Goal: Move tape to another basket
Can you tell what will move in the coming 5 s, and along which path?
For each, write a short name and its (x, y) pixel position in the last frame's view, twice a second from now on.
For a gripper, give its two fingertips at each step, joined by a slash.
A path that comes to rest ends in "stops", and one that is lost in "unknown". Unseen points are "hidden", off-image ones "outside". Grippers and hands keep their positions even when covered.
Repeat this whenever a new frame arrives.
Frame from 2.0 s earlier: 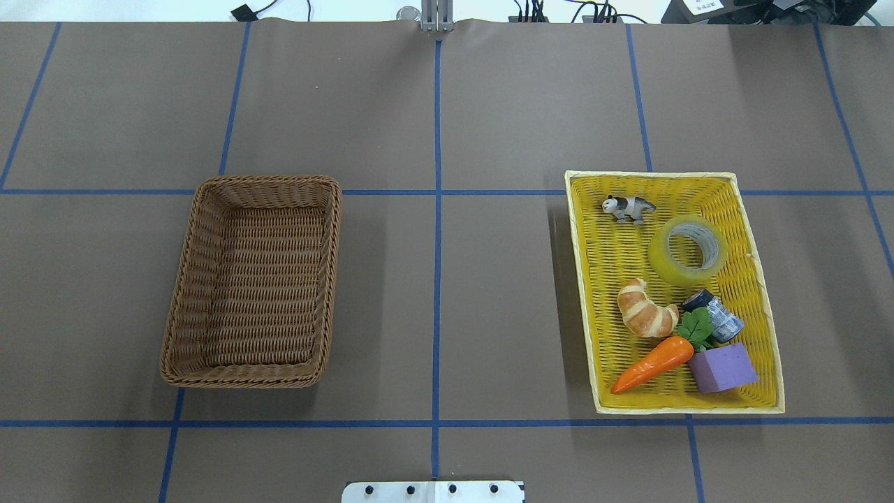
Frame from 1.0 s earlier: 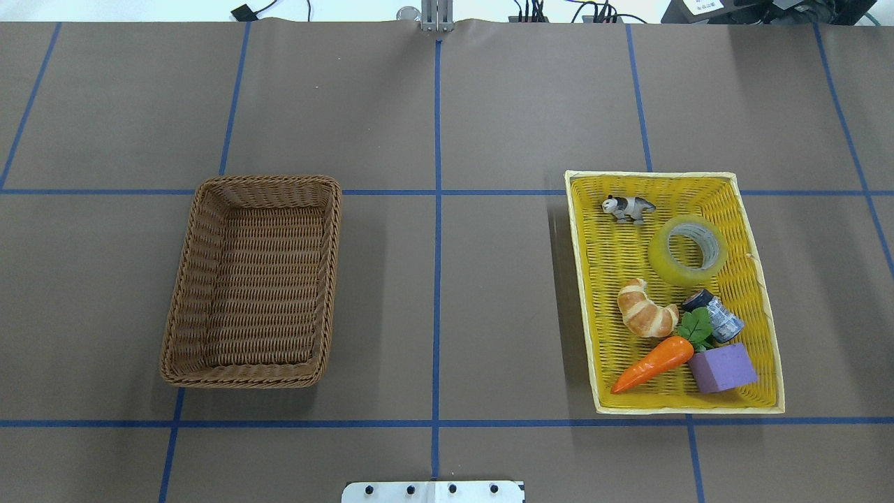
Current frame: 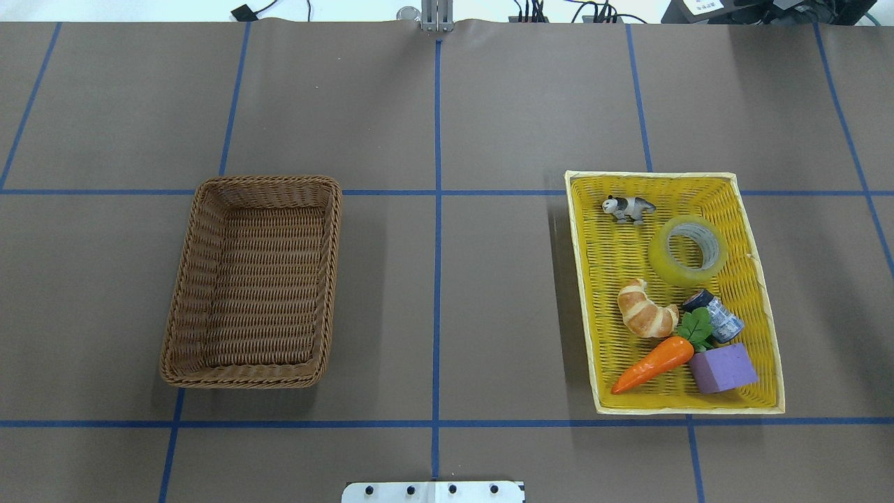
yellow tape roll: (687, 250) (687, 250) (687, 250) (687, 250) (687, 250) (687, 250) (687, 250) (687, 250) (683, 246) (679, 243) (656, 213)
robot's right gripper: outside (819, 126)/(860, 98) (739, 166)/(768, 135) (710, 192)/(735, 160) (695, 219)/(718, 187) (696, 224)/(712, 202) (695, 225)/(711, 203) (696, 229)/(711, 207) (692, 236)/(705, 217) (691, 232)/(697, 223) (688, 210)/(693, 203)

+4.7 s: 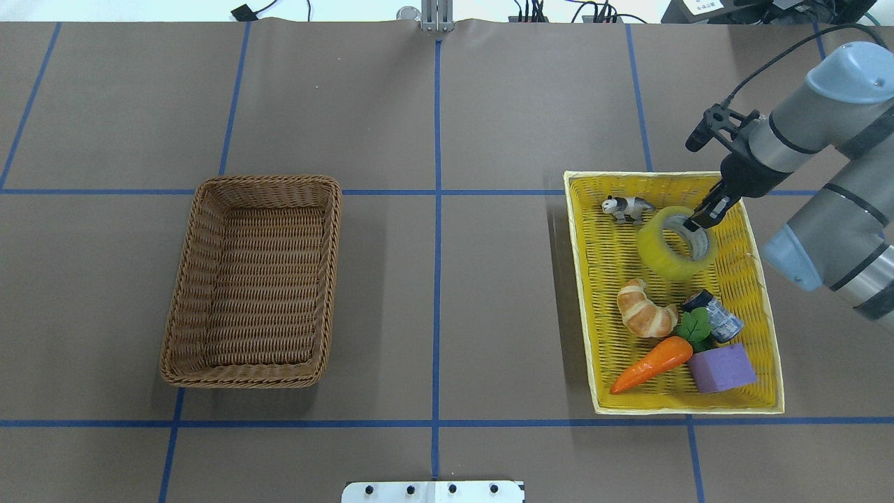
yellow tape roll: (677, 242) (640, 191) (593, 161) (523, 183) (452, 204) (398, 210) (369, 213) (358, 235) (355, 249) stops
robot's left gripper: outside outside outside outside/(28, 88) (73, 107)/(92, 85) (156, 112)/(147, 61) (225, 148)/(183, 77) (287, 188)/(248, 113) (322, 220)/(289, 148) (337, 231)/(309, 168) (345, 238)/(324, 187)
robot's right gripper: (688, 227)/(693, 220) (676, 188)/(682, 182) (621, 143)/(630, 141) (527, 170)/(536, 170) (448, 219)/(457, 219) (431, 216)/(438, 218) (399, 216)/(407, 219) (389, 245)/(397, 247) (387, 254)/(395, 256) stops

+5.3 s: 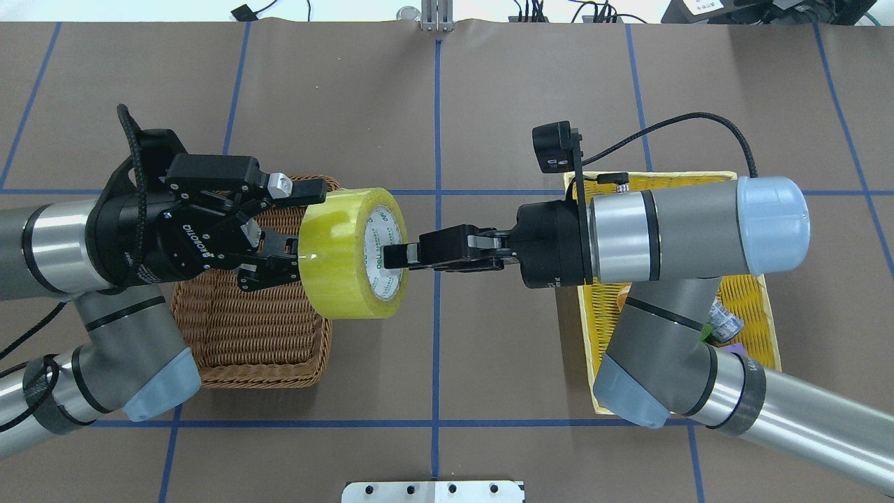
yellow tape roll: (353, 253) (341, 258) (352, 263) (299, 216) (226, 169) (183, 176) (198, 224) (223, 275) (248, 299) (273, 308) (275, 310)
robot's left gripper: (345, 239)/(325, 190) (347, 229)/(340, 212) (347, 232)/(340, 215) (306, 202)/(300, 188) (228, 145)/(232, 136) (188, 163)/(195, 159) (219, 212)/(228, 209) (246, 270)/(258, 270) (271, 292)/(283, 294) (269, 283)/(292, 286) (220, 260)/(275, 268)
robot's right gripper: (386, 258)/(394, 260) (383, 254)/(401, 260) (389, 247)/(421, 263) (457, 181)/(486, 198) (571, 85)/(607, 77) (682, 51)/(726, 24) (753, 84)/(799, 52) (779, 101)/(825, 68) (789, 117)/(834, 86) (809, 146)/(854, 121) (869, 175)/outside

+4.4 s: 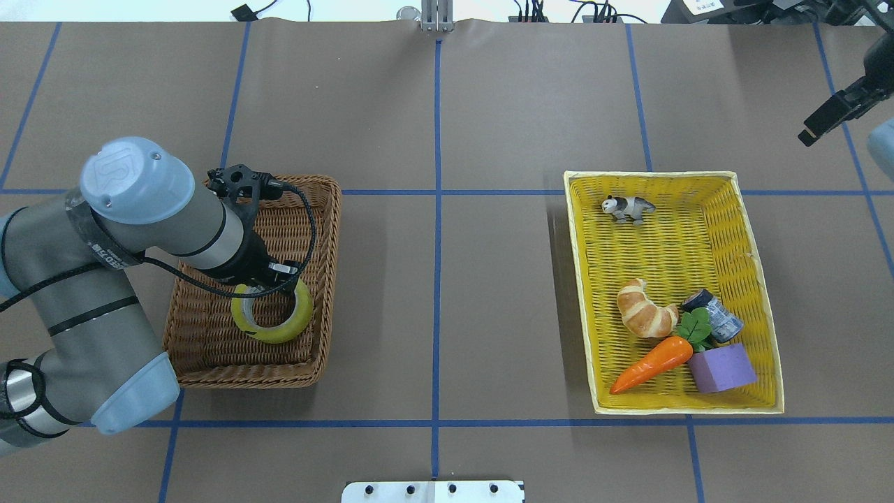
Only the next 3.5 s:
robot's left gripper: (272, 285)/(290, 288) (231, 262)/(285, 270) (103, 231)/(165, 244) outside outside outside outside outside
robot's right gripper: (804, 141)/(849, 115) (857, 171)/outside outside outside outside outside outside outside

